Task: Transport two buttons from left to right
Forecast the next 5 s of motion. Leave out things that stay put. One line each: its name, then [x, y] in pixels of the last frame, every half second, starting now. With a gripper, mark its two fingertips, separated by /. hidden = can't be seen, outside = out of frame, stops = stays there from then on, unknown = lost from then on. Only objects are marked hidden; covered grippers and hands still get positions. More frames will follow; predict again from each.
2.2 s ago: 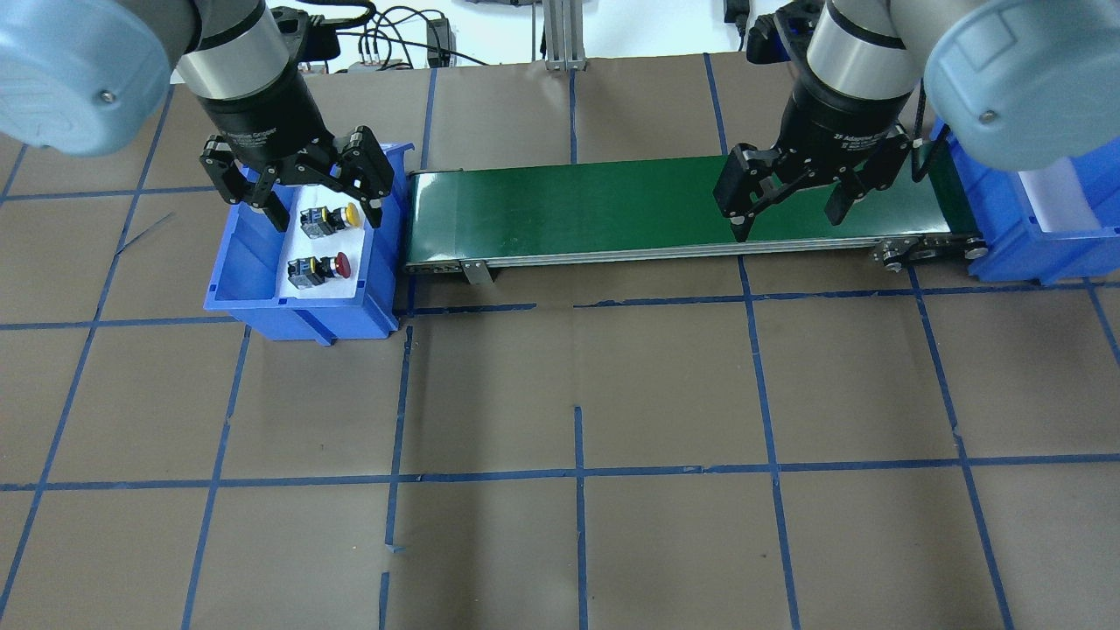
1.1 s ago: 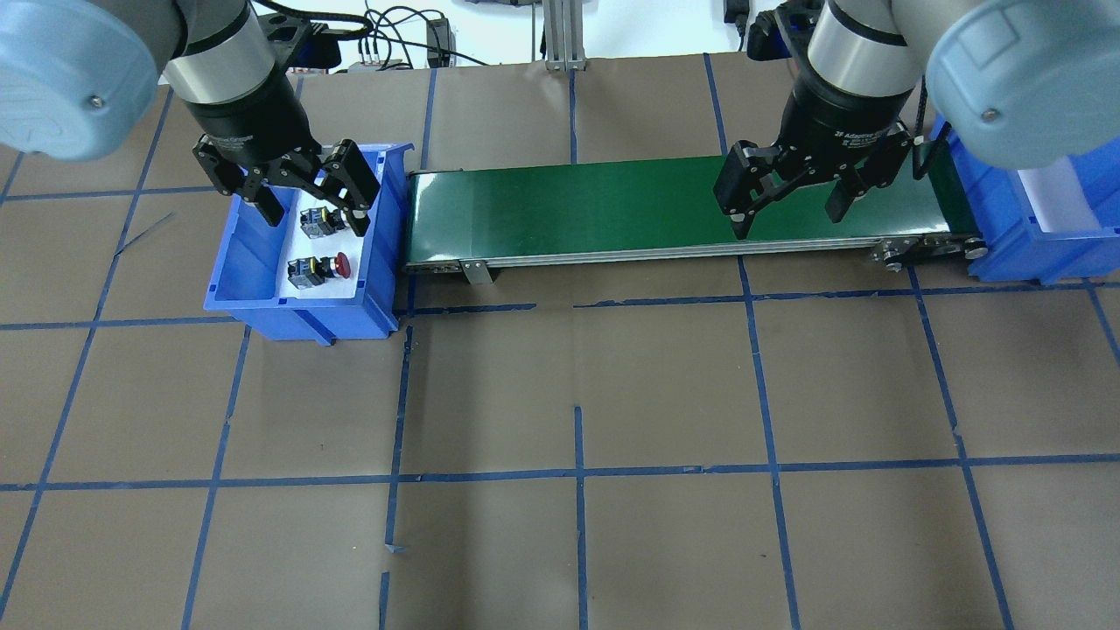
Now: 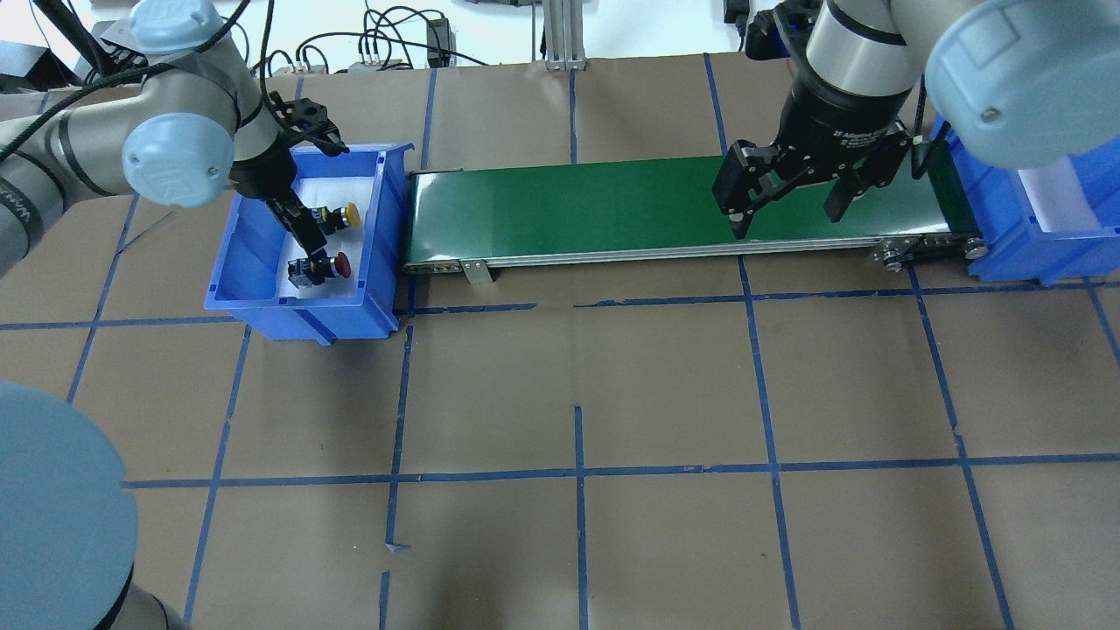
red-capped push button: [319, 270] [319, 270] [315, 227] [312, 179] [419, 187] [499, 202] [512, 207] [523, 206] [532, 204] [540, 203] [549, 204]
robot's left gripper: [294, 230]/[325, 265] [304, 252]/[332, 283] [312, 243]/[326, 252] [308, 176]/[329, 179] [410, 155]/[432, 152] [492, 204]/[513, 201] [477, 206]/[521, 202] [367, 160]/[431, 163] [287, 146]/[338, 168] [307, 177]/[326, 219] [319, 195]/[329, 236]

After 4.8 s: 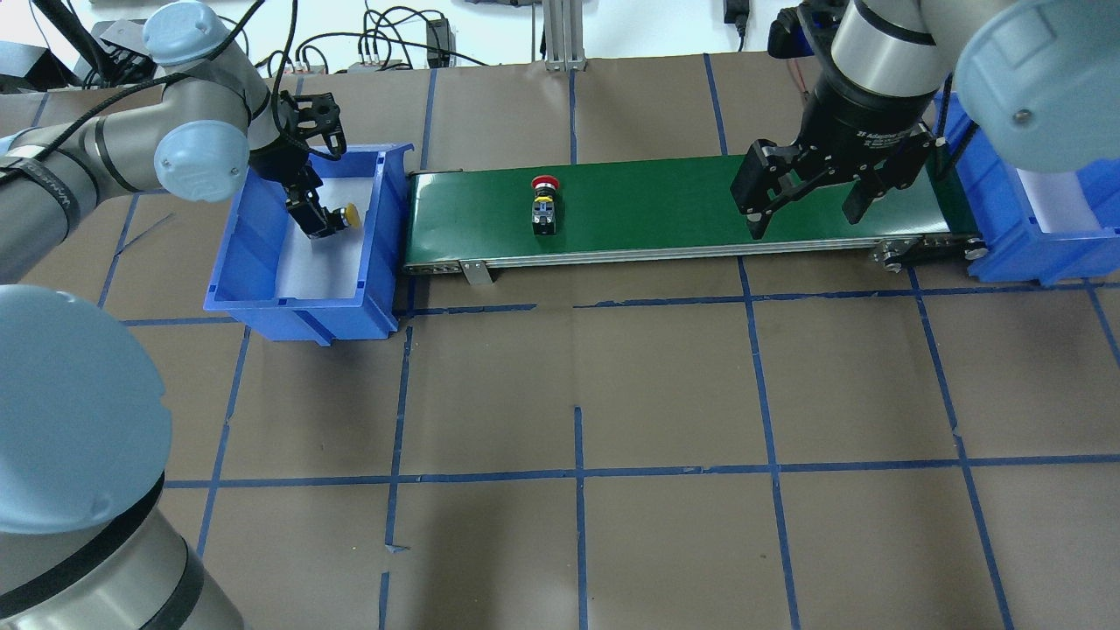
red-capped push button: [544, 205] [555, 203] [566, 203] [575, 202] [584, 202] [593, 201] [598, 201] [609, 200] [617, 200] [627, 200] [638, 200]
yellow-capped push button: [329, 219] [326, 209] [312, 159] [367, 175] [422, 191] [464, 209] [471, 208] [482, 207] [489, 207] [499, 207] [510, 206]
robot's left gripper: [318, 189]/[328, 233] [314, 201]/[321, 230] [284, 158]/[299, 172] [356, 145]/[380, 147] [434, 185]/[456, 184] [443, 206]/[476, 206] [401, 183]/[471, 183] [343, 210]/[425, 214] [326, 235]/[409, 239] [291, 228]/[376, 228] [278, 227]/[363, 225]
robot's right gripper: [756, 231]/[844, 217] [757, 231]/[844, 218] [756, 231]/[844, 217] [757, 232]/[845, 218] [758, 233]/[846, 219] [759, 234]/[846, 220] [758, 233]/[846, 219] [758, 226]/[847, 212] [759, 224]/[848, 210] [768, 207]/[858, 194] [782, 202]/[872, 191]

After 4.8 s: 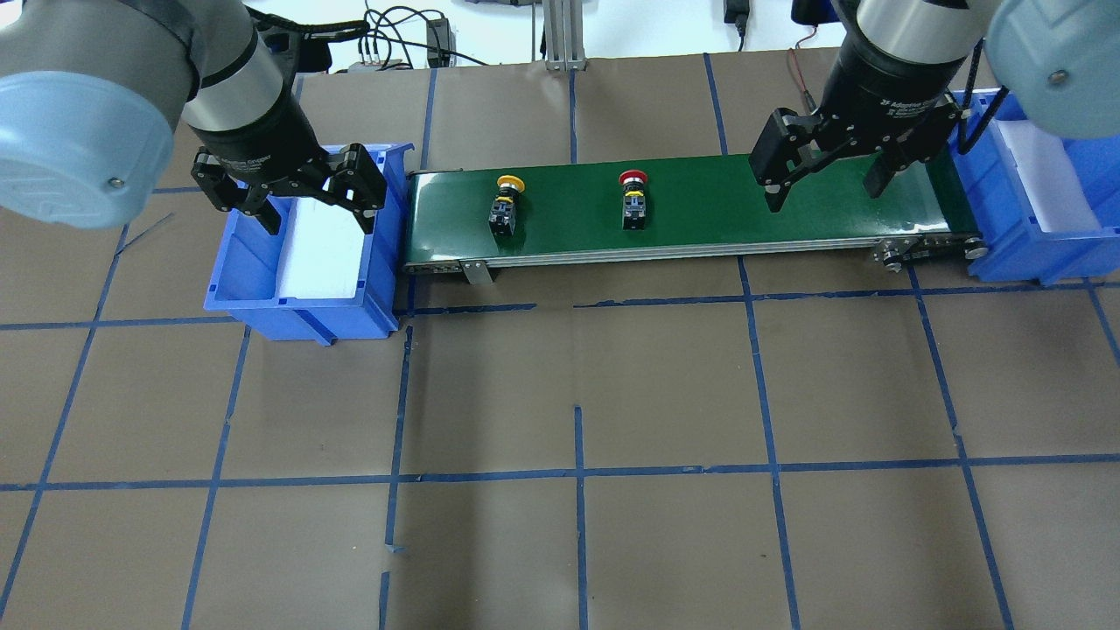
red-capped push button: [633, 200] [645, 200] [654, 198] [665, 198] [672, 197] [679, 196] [691, 196] [704, 196] [712, 196] [721, 195] [734, 194]
yellow-capped push button: [506, 207] [517, 205] [526, 205] [535, 205] [543, 204] [551, 203] [564, 202] [575, 201] [582, 201] [592, 200] [603, 200]
robot's left gripper: [280, 227]/[366, 226] [272, 225]/[359, 223] [268, 224]/[355, 222] [268, 237]/[355, 234] [282, 228]/[368, 221] [274, 222]/[361, 216] [262, 222]/[350, 218] [263, 205]/[350, 201] stops
robot's right gripper: [778, 202]/[869, 190] [780, 208]/[867, 198] [775, 213]/[859, 204] [758, 211]/[837, 207] [737, 209]/[809, 207] [731, 211]/[799, 209] [728, 198]/[795, 196] [725, 199]/[792, 199] [724, 205]/[790, 204] stops

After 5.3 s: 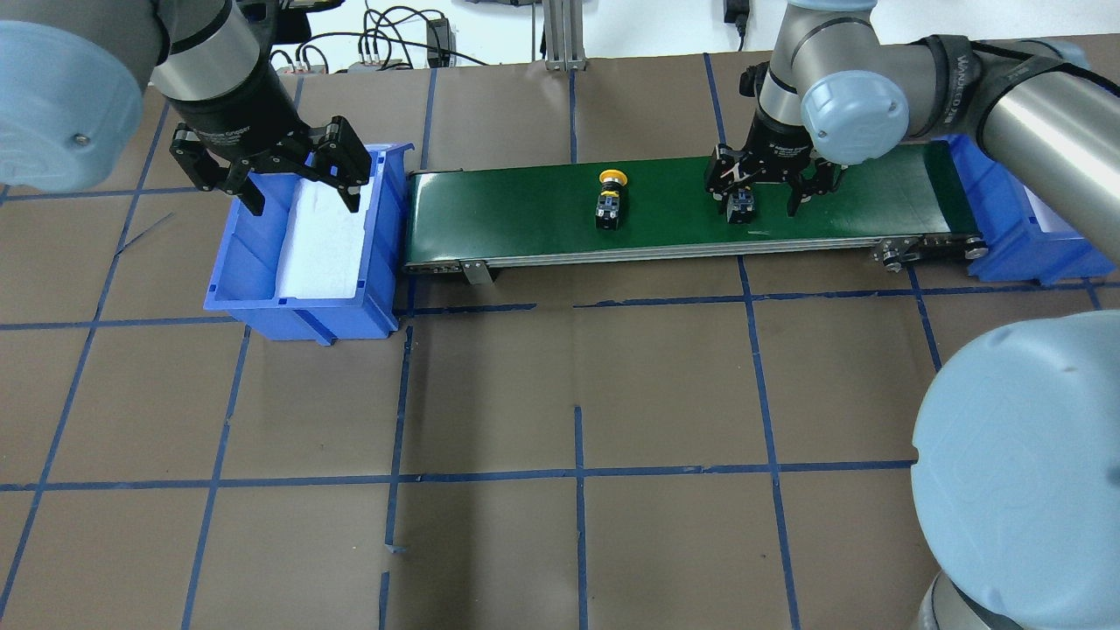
red-capped push button: [740, 194] [748, 194] [765, 177] [833, 138] [975, 130] [1093, 145] [1100, 162] [1082, 179] [1052, 191] [1050, 193] [1041, 200]
yellow-capped push button: [609, 200] [617, 200] [627, 199] [639, 198] [648, 197] [658, 196] [667, 195] [675, 194] [687, 194] [696, 194] [703, 194]
robot's left gripper: [266, 208]/[353, 205] [266, 206]/[353, 202] [269, 204]/[355, 201] [261, 189]/[350, 186] [261, 179]/[352, 177] [262, 178]/[353, 175] [266, 179]/[355, 175] [262, 185]/[352, 180] stops
robot's right gripper: [724, 210]/[788, 212] [726, 208]/[787, 210] [748, 199]/[774, 200] [808, 148]/[833, 147] [971, 131]/[1001, 132] [1095, 149]/outside [1093, 168]/outside [1061, 187]/[1087, 193] [1041, 196]/[1066, 202] [1042, 195]/[1070, 202] [1039, 181]/[1091, 192]

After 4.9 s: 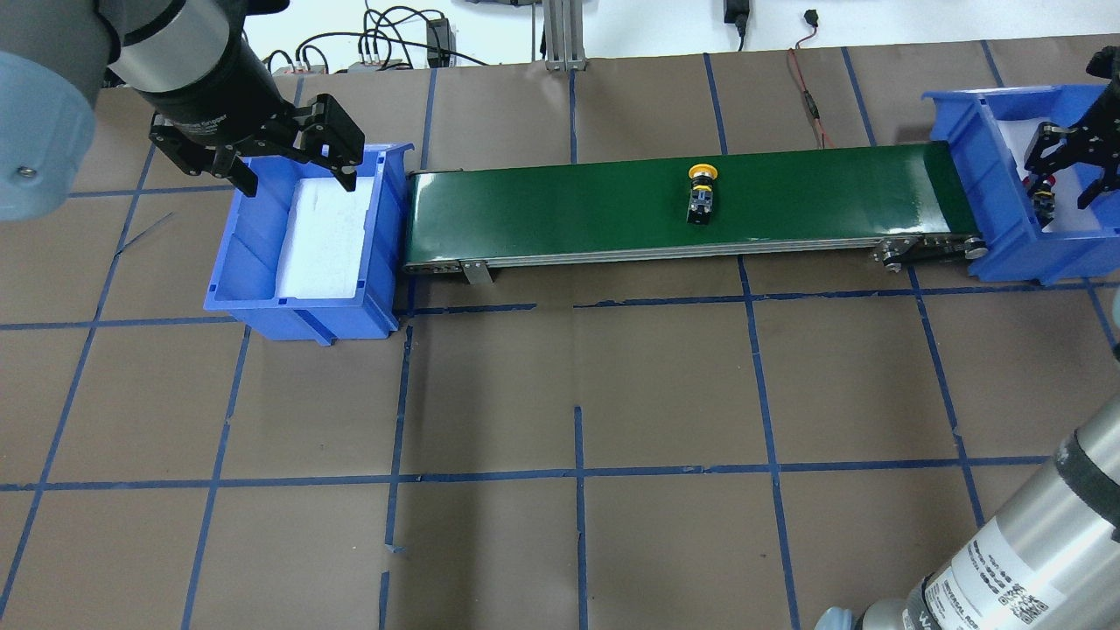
yellow-capped push button: [702, 194] [712, 194] [722, 193] [732, 192] [741, 191] [751, 191] [761, 191] [772, 191] [785, 175] [799, 157] [904, 121]
robot's right gripper: [1036, 185]/[1088, 196] [1056, 139]/outside [977, 106]/[1055, 107] [825, 133]/[901, 127] [746, 161]/[818, 157] [725, 168]/[793, 167] [733, 187]/[799, 187] [748, 198]/[797, 199] [769, 185]/[793, 184] [821, 141]/[847, 140] [920, 91]/[948, 90]

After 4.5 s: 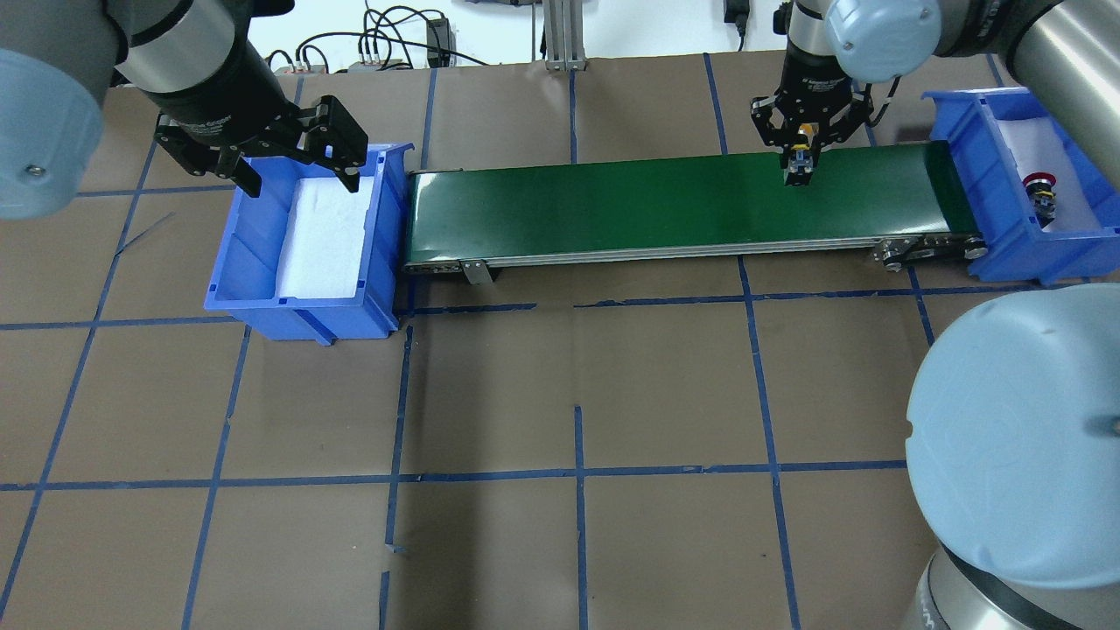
yellow-capped push button: [800, 156] [909, 119] [1011, 88] [1022, 116] [1034, 144] [1044, 170] [1041, 175] hidden hidden hidden hidden
robot's right gripper: [826, 138]/[852, 138] [926, 89]/[954, 88] [1036, 91]/[1065, 90] [1075, 123]/[1103, 123] [1062, 146]/[1088, 147] [1036, 164]/[1059, 166] [1025, 173]/[1048, 175] [1026, 162]/[1060, 164] [1028, 153]/[1073, 155] [1045, 134]/[1095, 135] [1006, 94]/[1081, 90]

